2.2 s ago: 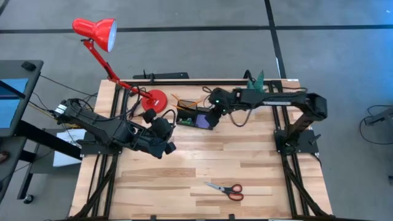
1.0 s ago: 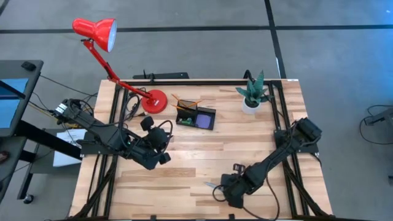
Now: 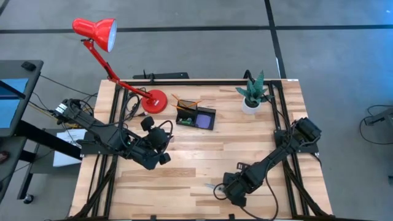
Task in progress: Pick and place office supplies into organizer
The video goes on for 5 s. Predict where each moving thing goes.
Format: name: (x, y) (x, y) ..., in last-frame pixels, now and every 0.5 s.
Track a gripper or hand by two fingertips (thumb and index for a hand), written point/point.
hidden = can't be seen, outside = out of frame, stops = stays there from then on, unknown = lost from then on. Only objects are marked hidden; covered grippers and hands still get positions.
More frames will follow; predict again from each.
red-handled scissors: (228, 190) (229, 190) (229, 189) (222, 170) (213, 146) (204, 122) (202, 111) (200, 101) (200, 96) (197, 94) (193, 94)
robot's left gripper: (172, 134)/(173, 135) (172, 134)/(173, 136) (172, 134)/(173, 136) (171, 132)/(172, 134) (158, 125)/(159, 126) (154, 123)/(155, 124) (145, 116)/(147, 117) (141, 113)/(143, 114) (142, 116)/(143, 117) stops
robot's right gripper: (236, 189)/(237, 184) (237, 182)/(238, 177) (238, 180)/(239, 176) (238, 178)/(238, 178) (228, 166)/(228, 166) (215, 114)/(215, 114) (213, 83)/(213, 83) (205, 82)/(205, 82) (202, 82)/(202, 82) (198, 87)/(197, 86) (199, 84)/(198, 83)

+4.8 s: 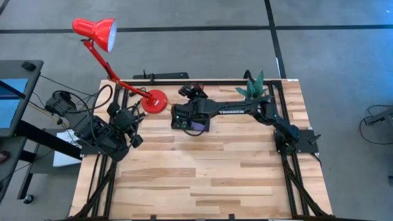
hand on the right: outside outside outside outside (230, 214)/(227, 200) (222, 206)/(214, 193) (219, 207)/(209, 195) (221, 206)/(211, 195) (222, 200)/(212, 190) stops
robot's left gripper: (142, 117)/(143, 118) (142, 117)/(143, 118) (142, 120)/(143, 121) (142, 122)/(143, 123) (141, 127)/(142, 128) (141, 126)/(141, 128) (141, 126)/(141, 127) (141, 124)/(142, 125) stops
robot's right gripper: (199, 86)/(196, 84) (196, 84)/(196, 84) (205, 93)/(205, 93) (217, 94)/(217, 87) (212, 88)/(211, 82) (204, 92)/(202, 87) (201, 92)/(199, 87) (202, 94)/(199, 90) (201, 88)/(199, 83) (196, 86)/(196, 86) (201, 91)/(201, 91)

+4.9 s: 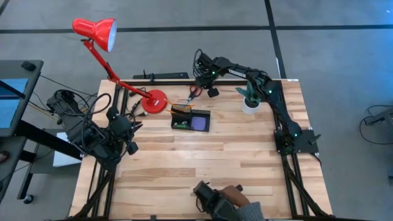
red-handled scissors: (193, 95) (192, 94) (192, 94) (200, 95) (206, 96) stops
hand on the right: (223, 200)/(215, 192) (219, 198)/(211, 190) (218, 201)/(210, 192) (223, 211)/(217, 203) (228, 219)/(222, 211) (228, 216)/(223, 207) (229, 216)/(224, 205) (229, 219)/(225, 207) outside outside outside
robot's left gripper: (142, 123)/(142, 124) (142, 122)/(143, 124) (142, 122)/(143, 124) (142, 122)/(143, 124) (142, 122)/(142, 124) (141, 122)/(142, 124) (143, 124)/(144, 126) (145, 124)/(146, 126) (145, 123)/(146, 125) (135, 105)/(136, 106) (127, 92)/(129, 93)
robot's right gripper: (201, 89)/(201, 89) (198, 85)/(198, 85) (198, 91)/(198, 91) (205, 95)/(205, 95) (210, 105)/(210, 105) (209, 92)/(209, 92) (212, 96)/(212, 96) (213, 86)/(213, 86) (224, 72)/(224, 72) (230, 61)/(230, 61) (241, 74)/(241, 74)

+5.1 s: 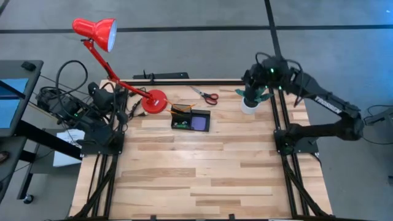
robot's left gripper: (127, 92)/(129, 93) (130, 94)/(131, 96) (134, 99)/(136, 100) (135, 100)/(136, 102) stops
robot's right gripper: (241, 79)/(241, 79) (230, 99)/(230, 99) (220, 104)/(221, 101) (220, 102)/(221, 95) (210, 107)/(212, 101) stops

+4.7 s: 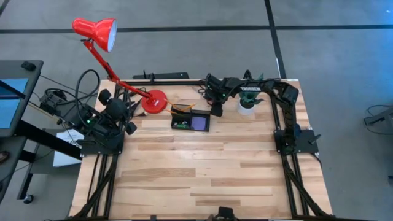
red-handled scissors: (207, 97) (207, 97) (210, 97) (213, 95) (210, 93) (204, 90) (199, 93) (195, 96) stops
robot's right gripper: (213, 107)/(214, 103) (213, 106)/(214, 101) (216, 108)/(217, 105) (218, 108)/(218, 108) (221, 96)/(221, 95) (214, 95)/(214, 95) (204, 100)/(204, 100) (206, 93)/(206, 93) (206, 96)/(206, 96) (207, 97)/(207, 97) (203, 98)/(200, 96)

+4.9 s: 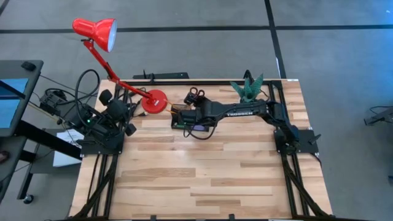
red-handled scissors: (194, 97) (197, 96) (200, 95) (200, 95) (200, 95) (200, 95) (200, 95) (200, 95) (201, 95) (200, 92) (197, 85)
hand on the right: outside outside outside outside (224, 216)/(222, 203) (220, 213)/(219, 199) (217, 211)/(216, 198) (215, 209)/(214, 197) (216, 209)/(215, 197) (217, 212)/(218, 199) outside
robot's right gripper: (204, 97)/(202, 96) (197, 100)/(194, 98) (202, 96)/(201, 93) (208, 91)/(208, 88) (211, 94)/(210, 91) (209, 93)/(208, 90) (211, 94)/(209, 92) (211, 94)/(208, 92) (210, 95)/(208, 94) (212, 89)/(211, 89) (211, 81)/(211, 81)

